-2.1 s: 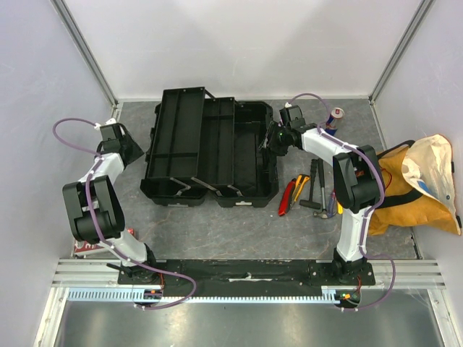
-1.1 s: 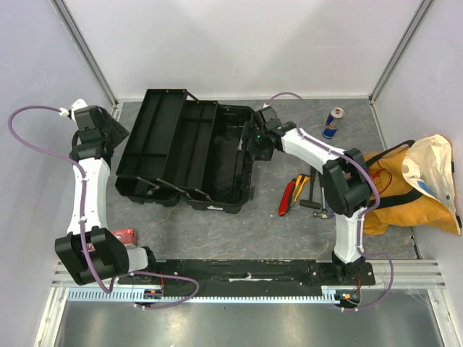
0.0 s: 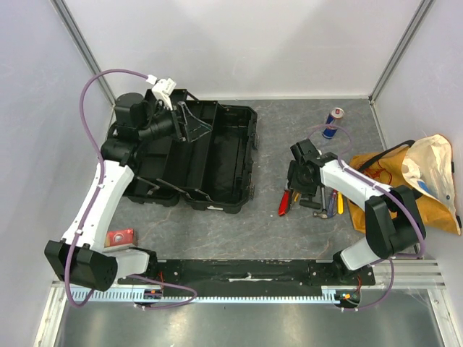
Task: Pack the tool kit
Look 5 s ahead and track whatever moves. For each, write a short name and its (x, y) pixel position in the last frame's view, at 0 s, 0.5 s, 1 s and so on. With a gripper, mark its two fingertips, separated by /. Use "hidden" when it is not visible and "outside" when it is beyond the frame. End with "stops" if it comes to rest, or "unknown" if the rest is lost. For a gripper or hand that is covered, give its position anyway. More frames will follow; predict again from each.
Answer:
red utility knife: (287, 197) (286, 197) (284, 190) (281, 180) (269, 162) (257, 143) (242, 126) (188, 107) (170, 108) (166, 108) (161, 105)
robot's left gripper: (200, 123)/(210, 126) (207, 132)/(217, 136) (208, 136)/(218, 138) (215, 138)/(225, 140) (235, 141)/(246, 144) (241, 142)/(257, 146) (235, 141)/(245, 143) (183, 121)/(193, 121) (166, 119)/(176, 119) (167, 123)/(176, 122) (157, 118)/(166, 116)
robot's right gripper: (287, 192)/(301, 196) (282, 195)/(291, 198) (285, 195)/(288, 196) (282, 173)/(285, 174) (255, 135)/(258, 136) (244, 130)/(246, 132) (242, 125)/(252, 132) (253, 116)/(270, 126) (261, 131)/(279, 140) (264, 127)/(282, 137) (261, 128)/(278, 138)

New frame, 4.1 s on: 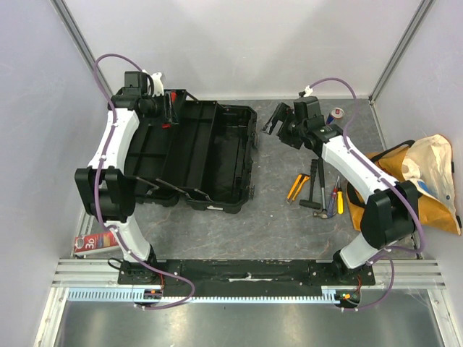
red utility knife: (169, 110) (164, 107) (160, 105) (161, 106) (164, 110) (163, 113) (163, 114) (163, 114) (163, 114) (163, 114) hidden
orange-yellow box cutter: (297, 189) (297, 189) (297, 189) (297, 189) (297, 189) (297, 189) (297, 189) (297, 189) (294, 186) (283, 169) (264, 138)
robot's left gripper: (167, 122)/(176, 122) (166, 122)/(175, 121) (158, 118)/(167, 116) (162, 121)/(171, 119) (160, 120)/(173, 118) (154, 119)/(167, 117) (147, 107)/(162, 104) (152, 108)/(167, 105) (159, 113)/(173, 110) (198, 121)/(211, 122) (231, 120)/(238, 121)
robot's right gripper: (263, 130)/(282, 139) (263, 127)/(281, 137) (261, 128)/(278, 138) (261, 128)/(277, 138) (264, 131)/(280, 141) (265, 132)/(281, 143) (283, 149)/(299, 159) (295, 177)/(310, 184) (293, 182)/(299, 184) (281, 159)/(286, 161) (252, 108)/(254, 110)

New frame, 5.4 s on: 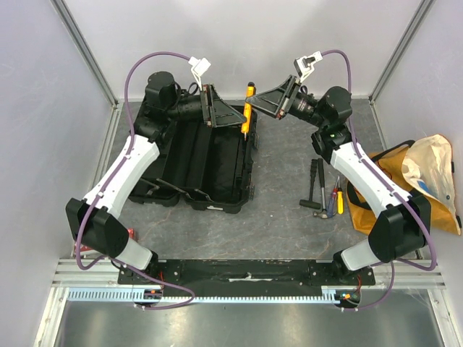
orange-yellow box cutter: (247, 111) (245, 113) (241, 116) (213, 119) (172, 125) (164, 132) stops
black mallet: (312, 186) (312, 186) (312, 186) (312, 186) (312, 186) (312, 186) (312, 186) (312, 186) (312, 186) (312, 186) (302, 180)
robot's left gripper: (243, 117)/(246, 119) (246, 120)/(247, 121) (247, 121)/(247, 121) (211, 113)/(216, 113) (167, 129)/(174, 129) (162, 132)/(168, 134) (163, 135)/(172, 137) (158, 128)/(172, 131) (174, 113)/(188, 114) (190, 112)/(202, 113) (187, 114)/(200, 115)
robot's right gripper: (247, 100)/(247, 101) (243, 102)/(243, 103) (241, 104)/(241, 105) (246, 107)/(256, 117) (250, 117)/(263, 127) (251, 119)/(264, 130) (250, 120)/(263, 131) (262, 124)/(276, 136) (297, 156)/(317, 166) (303, 184)/(318, 191) (305, 188)/(305, 188)

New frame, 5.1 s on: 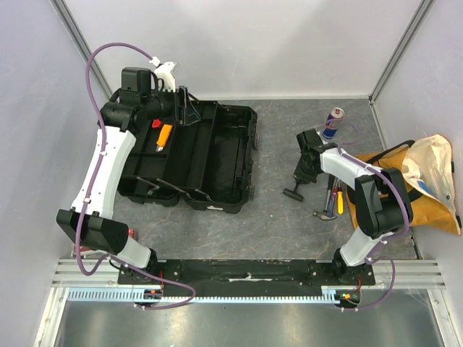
black mallet: (299, 178) (246, 125) (220, 148) (215, 156) stops
claw hammer: (328, 192) (328, 192) (328, 192) (328, 192) (328, 192) (328, 192) (328, 192) (325, 190) (313, 184) (300, 169) (275, 133)
blue and red screwdriver: (333, 197) (333, 197) hidden hidden hidden hidden (333, 197) (332, 195) (329, 189) (333, 193) (336, 198)
robot's left gripper: (187, 115)/(199, 117) (183, 118)/(196, 119) (180, 122)/(193, 124) (181, 124)/(194, 125) (179, 123)/(192, 124) (178, 123)/(192, 124) (181, 125)/(194, 126) stops
robot's right gripper: (298, 182)/(298, 182) (243, 132)/(243, 132) (219, 154)/(219, 154) (211, 160)/(214, 161) (217, 149)/(220, 150) (277, 128)/(287, 132) (320, 174)/(332, 180) (324, 181)/(332, 186) (319, 178)/(319, 178) (307, 159)/(307, 159) (276, 120)/(276, 120)

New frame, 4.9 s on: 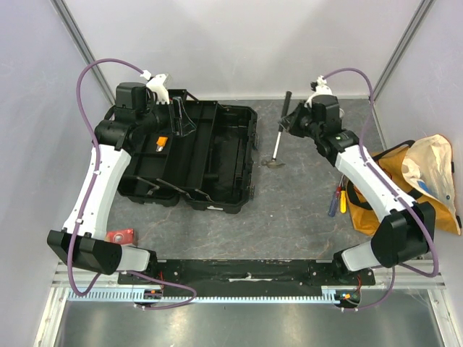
claw hammer: (280, 132) (234, 142) (229, 151) (229, 156) stops
blue and red screwdriver: (336, 198) (336, 198) hidden hidden hidden hidden (336, 198) (336, 198) (319, 179) (302, 158) (256, 133)
robot's left gripper: (182, 126)/(195, 126) (181, 125)/(194, 126) (180, 125)/(194, 126) (180, 125)/(193, 126) (179, 125)/(193, 126) (179, 125)/(193, 126) (182, 126)/(195, 127) (183, 126)/(196, 127) (183, 127)/(196, 127) (189, 126)/(201, 127) (221, 135)/(228, 135)
robot's right gripper: (283, 123)/(283, 123) (236, 131)/(236, 131) (230, 137)/(230, 137) (230, 145)/(230, 145) (225, 150)/(233, 150) (234, 127)/(246, 128) (304, 153)/(320, 158) (323, 190)/(339, 197) (327, 195)/(332, 198) (308, 178)/(308, 178) (250, 133)/(250, 133)

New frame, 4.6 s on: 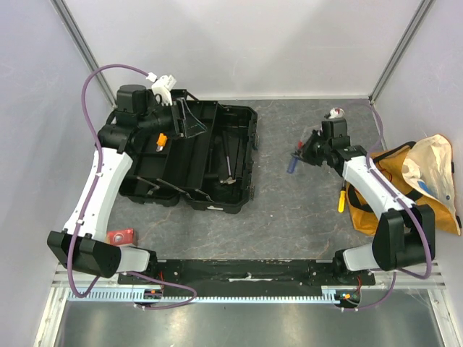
blue and red screwdriver: (297, 153) (240, 126) (231, 112) (221, 117) (183, 144) (178, 149) (180, 152) (182, 155) stops
robot's left gripper: (195, 127)/(206, 128) (227, 133)/(233, 133) (237, 134)/(239, 134) (224, 136)/(226, 136) (183, 155)/(186, 156) (177, 161)/(180, 162) (177, 162)/(183, 163) (178, 156)/(187, 158) (186, 141)/(195, 142) stops
robot's right gripper: (295, 157)/(295, 157) (239, 130)/(239, 130) (229, 119)/(229, 119) (238, 115)/(247, 120) (267, 131)/(275, 138) (273, 139)/(281, 145) (285, 144)/(293, 151) (295, 152)/(306, 160) (326, 177)/(343, 187) (336, 187)/(352, 197) (337, 190)/(346, 197)

